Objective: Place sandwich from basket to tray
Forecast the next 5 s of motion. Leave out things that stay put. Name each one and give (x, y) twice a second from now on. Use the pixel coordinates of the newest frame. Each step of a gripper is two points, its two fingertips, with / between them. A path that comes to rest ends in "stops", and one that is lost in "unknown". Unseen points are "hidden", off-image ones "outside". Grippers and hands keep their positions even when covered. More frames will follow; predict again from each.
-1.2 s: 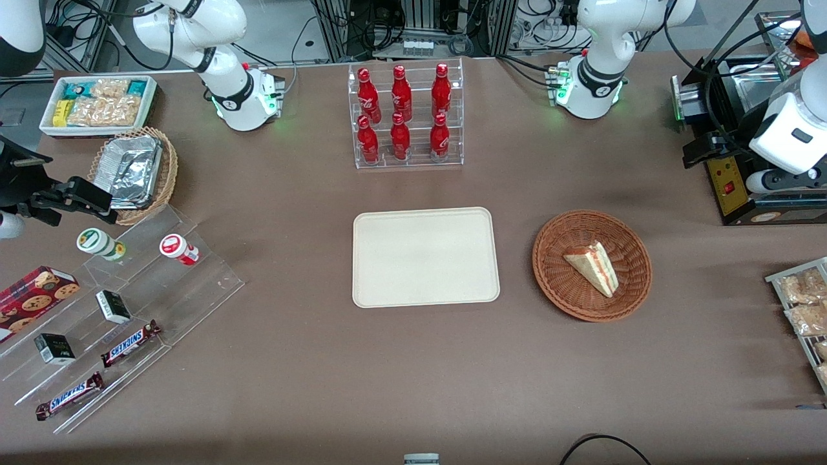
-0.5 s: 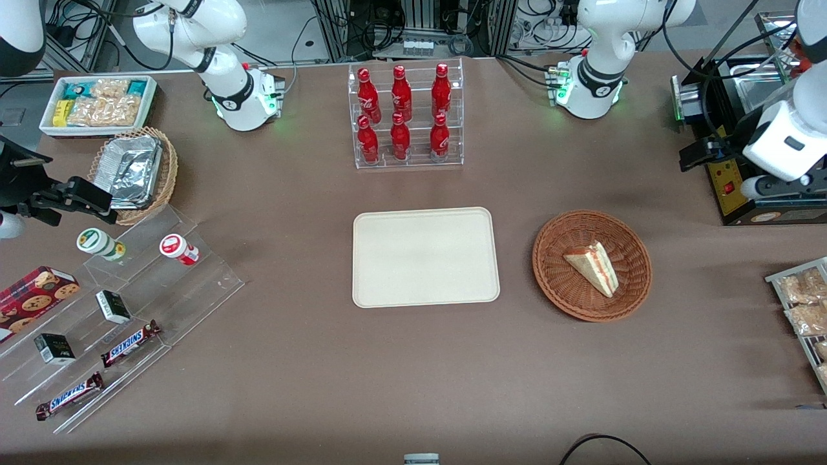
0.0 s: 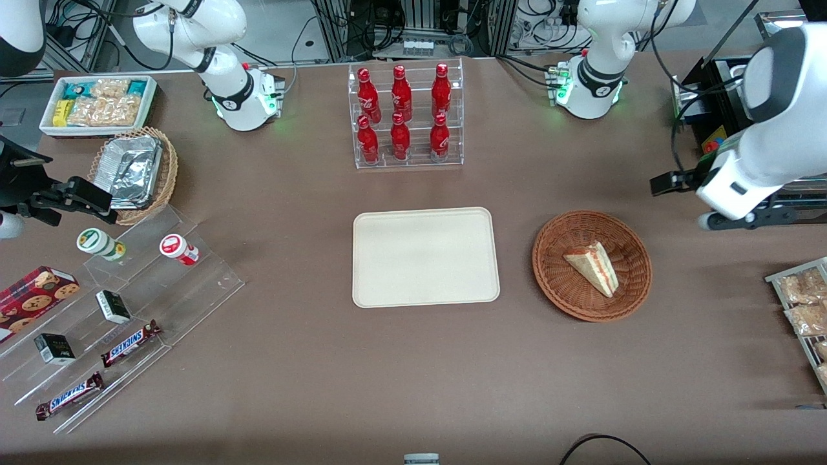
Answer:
triangular sandwich: (593, 267) (593, 267) (593, 267) (593, 267) (593, 267) (593, 267) (593, 266) (593, 264) (587, 260) (531, 257) (472, 257)
gripper: (657, 191)/(704, 186) (625, 222)/(666, 219) (607, 239)/(644, 230) (589, 250)/(621, 234) (590, 259)/(611, 233) (586, 268)/(605, 240) (583, 269)/(599, 245) (601, 251)/(607, 244) (587, 244)/(592, 240) (524, 233)/(529, 231) (469, 234)/(475, 233)

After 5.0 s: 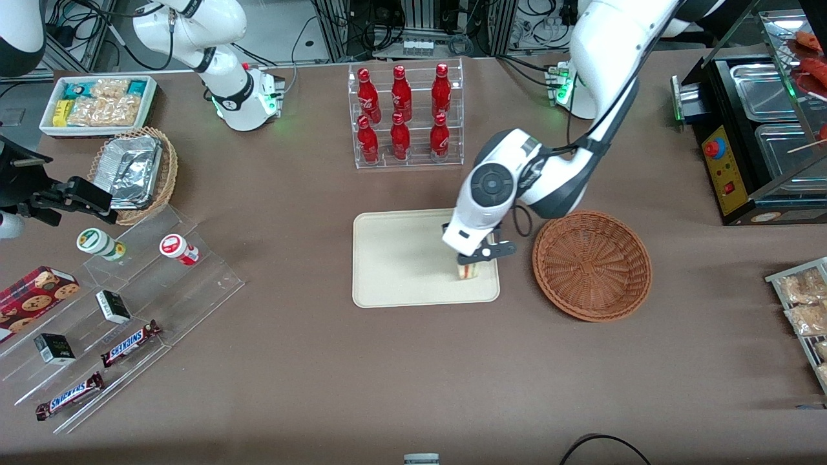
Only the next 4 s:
triangular sandwich: (468, 257) (437, 256) (427, 255) stops
gripper: (466, 234)/(471, 233) (432, 237)/(437, 236) (423, 234)/(428, 233) (426, 239)/(436, 236) (409, 244)/(443, 234) (446, 231)/(484, 217) (510, 238)/(552, 225) (536, 231)/(579, 219) (601, 204)/(650, 199)

